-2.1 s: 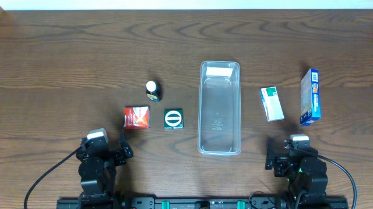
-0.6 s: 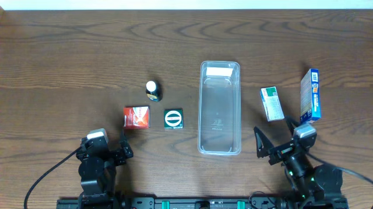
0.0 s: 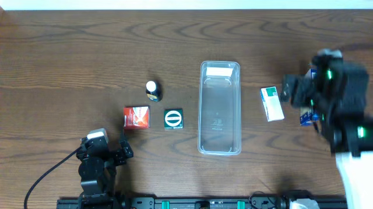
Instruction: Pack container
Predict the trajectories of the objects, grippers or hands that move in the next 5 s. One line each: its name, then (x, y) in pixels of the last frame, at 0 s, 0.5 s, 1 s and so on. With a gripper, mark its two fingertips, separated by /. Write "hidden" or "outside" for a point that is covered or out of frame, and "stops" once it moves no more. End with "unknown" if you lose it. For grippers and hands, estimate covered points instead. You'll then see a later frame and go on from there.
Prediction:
blue and white carton: (310, 97) (310, 97) (310, 97) (308, 98) (298, 96) (265, 89) (232, 83) (215, 81) (209, 86) (206, 90) (204, 96)
clear plastic container: (220, 108) (220, 108) (220, 108) (220, 108) (220, 107) (220, 103) (220, 99) (218, 97) (212, 98) stops
robot's right gripper: (283, 76)/(319, 79) (307, 77)/(338, 87) (299, 83)/(318, 90) (305, 86)/(312, 89) (307, 84)/(310, 85) (258, 61)/(260, 61) (219, 74)/(223, 75) (214, 77)/(218, 78) (210, 83)/(212, 83) (210, 85)/(213, 86) (204, 92)/(207, 92)

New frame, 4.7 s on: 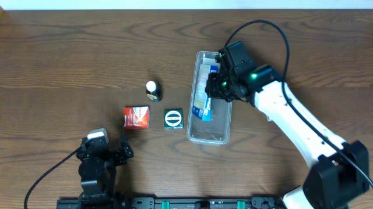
blue and white carton: (205, 92) (204, 99) (206, 99) (205, 98) (204, 92) (204, 88) (202, 88) (201, 88) (203, 88) (211, 91) (218, 92)
robot's right gripper: (206, 89)/(209, 90) (203, 93)/(207, 93) (211, 83)/(217, 84) (207, 85)/(210, 85) (207, 75)/(211, 76) (207, 71)/(211, 72) (205, 70)/(216, 72) (202, 71)/(202, 71) (198, 83)/(198, 83) (213, 85)/(213, 85) (221, 86)/(221, 86)

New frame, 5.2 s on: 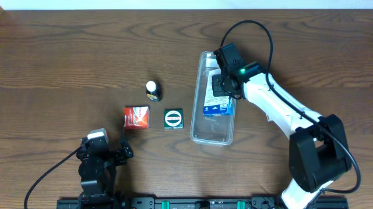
robot's right gripper: (222, 87)/(222, 87) (228, 80)/(228, 80) (227, 90)/(227, 90) (216, 105)/(216, 105) (207, 113)/(207, 113) (208, 119)/(208, 119) (214, 113)/(214, 113) (206, 113)/(214, 109) (226, 85)/(241, 87) (229, 91)/(236, 93) (233, 99)/(237, 99)

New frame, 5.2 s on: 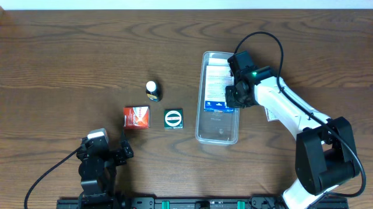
white box with green corner: (272, 104) (272, 104) (272, 104) (272, 104) (272, 104) (272, 104) (271, 94) (250, 86) (216, 84) (210, 86) (211, 86)
robot's right gripper: (234, 102)/(237, 102) (233, 104)/(237, 103) (232, 84)/(249, 85) (273, 86)/(302, 92) (262, 97)/(288, 94) (264, 105)/(279, 103) (268, 105)/(278, 105) (236, 77)/(247, 76) (208, 84)/(219, 85) (199, 83)/(217, 84) (212, 86)/(214, 86)

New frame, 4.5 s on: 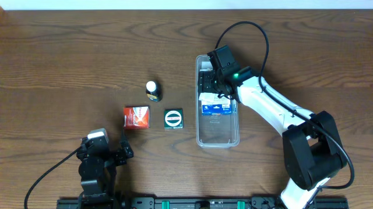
robot's left gripper: (93, 138)/(122, 132) (93, 138)/(122, 132) (93, 138)/(122, 132) (93, 138)/(122, 132) (93, 138)/(122, 132) (93, 138)/(122, 132) (92, 137)/(122, 131) (96, 134)/(124, 127) (96, 109)/(125, 101) (113, 115)/(140, 111) (117, 117)/(144, 118)
robot's right gripper: (199, 83)/(217, 84) (212, 86)/(214, 86) (220, 86)/(221, 86) (217, 81)/(217, 81) (212, 83)/(213, 83) (231, 63)/(241, 64) (286, 68)/(316, 81) (287, 72)/(317, 86) stops

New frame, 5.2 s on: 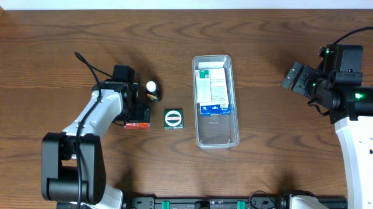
small red box: (137, 117) (138, 117) (138, 117) (138, 117) (136, 119) (134, 120) (132, 114) (180, 112) (211, 120) hidden hidden
robot's left gripper: (119, 118)/(145, 118) (120, 118)/(146, 118) (116, 114)/(144, 113) (123, 122)/(149, 121) (124, 121)/(149, 121) (123, 127)/(144, 127) (118, 120)/(142, 118) (168, 113)/(189, 117) (199, 119)/(220, 125) (207, 123)/(227, 128) (205, 128)/(225, 130)

